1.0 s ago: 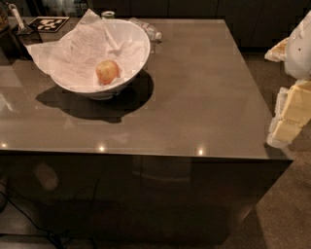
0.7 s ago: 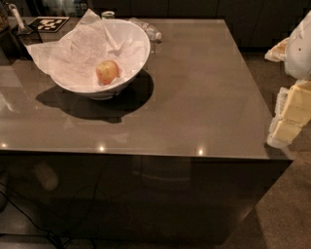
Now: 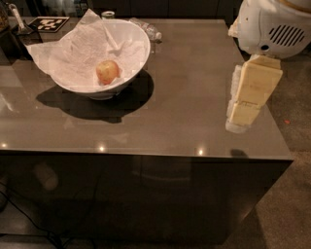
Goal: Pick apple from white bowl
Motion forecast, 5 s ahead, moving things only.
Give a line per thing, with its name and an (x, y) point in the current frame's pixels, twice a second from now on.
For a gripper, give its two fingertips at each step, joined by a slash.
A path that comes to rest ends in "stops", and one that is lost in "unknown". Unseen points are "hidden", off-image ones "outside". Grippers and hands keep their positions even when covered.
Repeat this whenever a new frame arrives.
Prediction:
robot gripper: (236, 129)/(235, 110) (219, 115)/(219, 96) (177, 80)/(179, 63) (165, 63)/(166, 48) (144, 54)/(147, 40) (122, 45)/(126, 33) (114, 45)/(118, 33) (104, 50)/(108, 38) (99, 52)/(104, 40) (96, 56)/(101, 44) (94, 61)/(100, 49)

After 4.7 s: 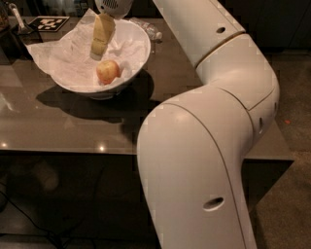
red-yellow apple: (107, 72) (107, 72) (107, 72) (107, 72) (107, 72) (108, 72) (108, 72) (107, 73) (105, 74) (103, 74) (101, 73)
robot gripper: (96, 57)/(101, 46) (93, 63)/(99, 51) (91, 68)/(98, 55) (90, 72)/(97, 59) (89, 77)/(96, 62) (91, 80)/(99, 65) (94, 83)/(101, 68) (96, 85)/(103, 70) (98, 84)/(103, 71) (99, 82)/(104, 72) (97, 80)/(102, 70)

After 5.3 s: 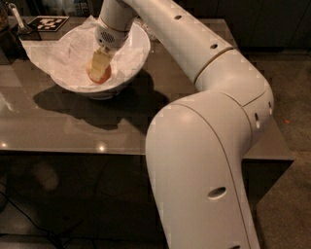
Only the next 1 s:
red-yellow apple: (99, 71) (96, 62) (94, 52)
robot gripper: (95, 79)/(100, 68) (92, 69)/(97, 59) (90, 60)/(95, 49)

